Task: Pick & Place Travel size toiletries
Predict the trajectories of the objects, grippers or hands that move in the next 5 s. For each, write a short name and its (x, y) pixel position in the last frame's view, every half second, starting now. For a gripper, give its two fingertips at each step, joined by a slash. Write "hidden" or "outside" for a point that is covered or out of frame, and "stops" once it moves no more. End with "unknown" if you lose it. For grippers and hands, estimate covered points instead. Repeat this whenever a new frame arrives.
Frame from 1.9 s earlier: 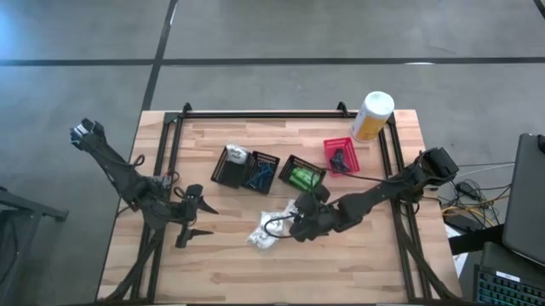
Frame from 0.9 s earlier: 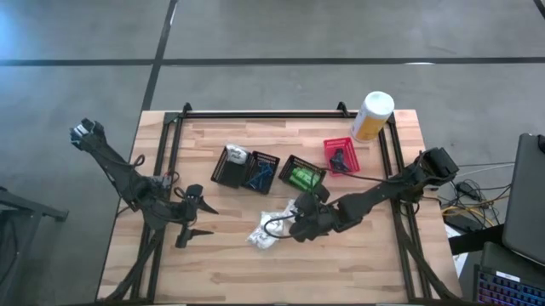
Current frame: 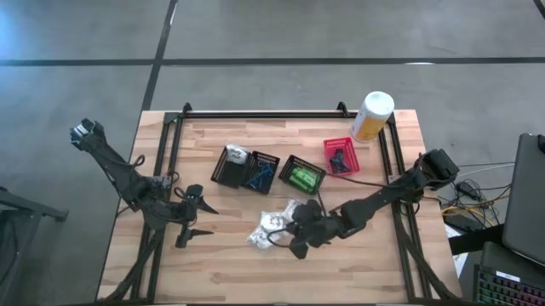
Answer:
robot's right gripper: (285, 229)/(286, 226) (288, 234)/(289, 230) (289, 238)/(291, 233) (288, 240)/(289, 236) (287, 239)/(288, 237) (287, 239)/(288, 237) (288, 237)/(289, 236) (287, 239)/(287, 237) (285, 251)/(285, 251) (285, 249)/(285, 249) (283, 242)/(283, 242)

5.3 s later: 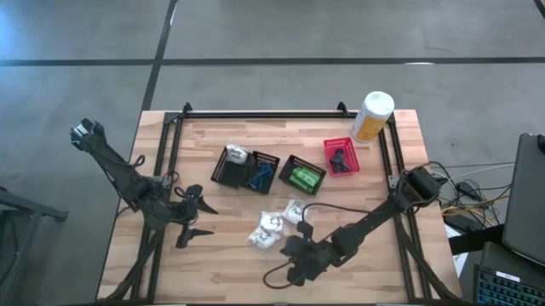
robot's right gripper: (280, 250)/(280, 250) (278, 251)/(278, 251) (278, 257)/(280, 252) (279, 253)/(280, 247) (286, 247)/(288, 239) (285, 240)/(288, 229) (283, 232)/(287, 220) (283, 225)/(285, 219) (279, 224)/(279, 224) (274, 216)/(274, 216) (276, 214)/(276, 214)

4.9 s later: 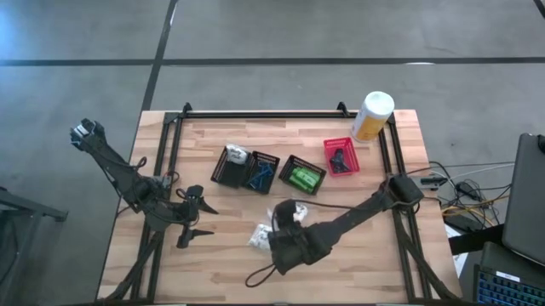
white toiletry packet: (278, 218) (272, 207) (267, 203) (264, 201) (263, 201) (261, 202) (259, 203) (257, 205) (256, 207) (255, 211) (255, 214)
robot's right gripper: (276, 216)/(276, 216) (275, 205)/(274, 205) (274, 199)/(273, 199) (267, 201)/(267, 201) (268, 199)/(268, 199) (263, 203)/(263, 203) (262, 203)/(262, 203) (259, 205)/(259, 205) (259, 206)/(259, 206) (256, 213)/(256, 213) (259, 212)/(259, 212)

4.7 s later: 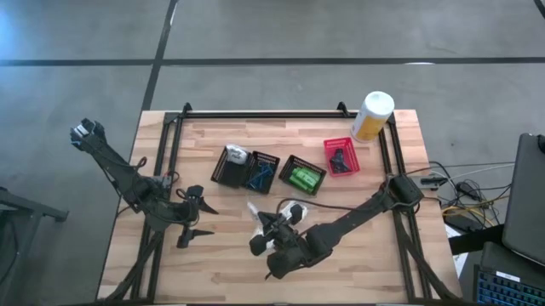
white toiletry packet: (255, 213) (255, 215) (257, 217) (258, 220) (259, 224) (261, 229) stops
robot's left gripper: (218, 214)/(214, 233) (220, 219)/(214, 238) (226, 209)/(216, 227) (239, 196)/(228, 212) (251, 201)/(240, 216) (259, 205)/(247, 219) (257, 208)/(245, 222) (260, 206)/(249, 221) (262, 209)/(252, 224) (265, 209)/(255, 224) (264, 212)/(257, 223)
robot's right gripper: (259, 212)/(259, 212) (259, 213)/(259, 213) (259, 213)/(259, 213) (259, 216)/(259, 216) (259, 223)/(259, 223) stops

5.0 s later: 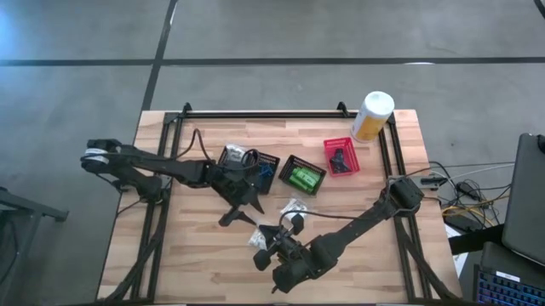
white toiletry packet: (262, 231) (263, 231) (264, 230) (264, 229) (265, 229) (266, 230) (253, 205) (242, 173) (236, 157) (232, 151) (232, 153)
robot's left gripper: (264, 212)/(257, 223) (259, 218)/(259, 219) (260, 218)/(259, 218) (260, 218)/(260, 218) (259, 217)/(259, 217) (259, 217)/(259, 217) (248, 200)/(248, 200) (235, 162)/(235, 162) (228, 148)/(228, 148) stops
robot's right gripper: (261, 225)/(261, 225) (261, 225)/(261, 225) (260, 224)/(260, 224) (258, 225)/(258, 225) (258, 227)/(258, 227) (265, 227)/(259, 232) (269, 221)/(257, 231) (271, 220)/(257, 231) stops

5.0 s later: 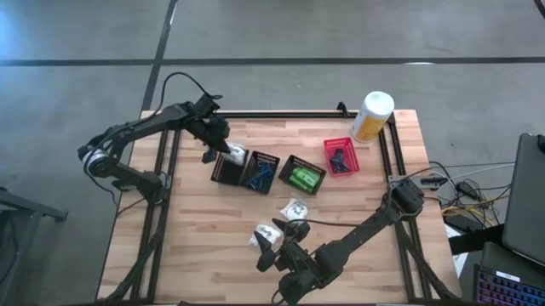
robot's left gripper: (229, 150)/(229, 150) (228, 152)/(228, 153) (228, 147)/(228, 151) (225, 141)/(226, 148) (220, 153)/(220, 160) (230, 197)/(227, 205) (233, 219)/(231, 228) (234, 224)/(232, 232) (242, 230)/(239, 239) (241, 233)/(238, 242) (240, 235)/(236, 244)

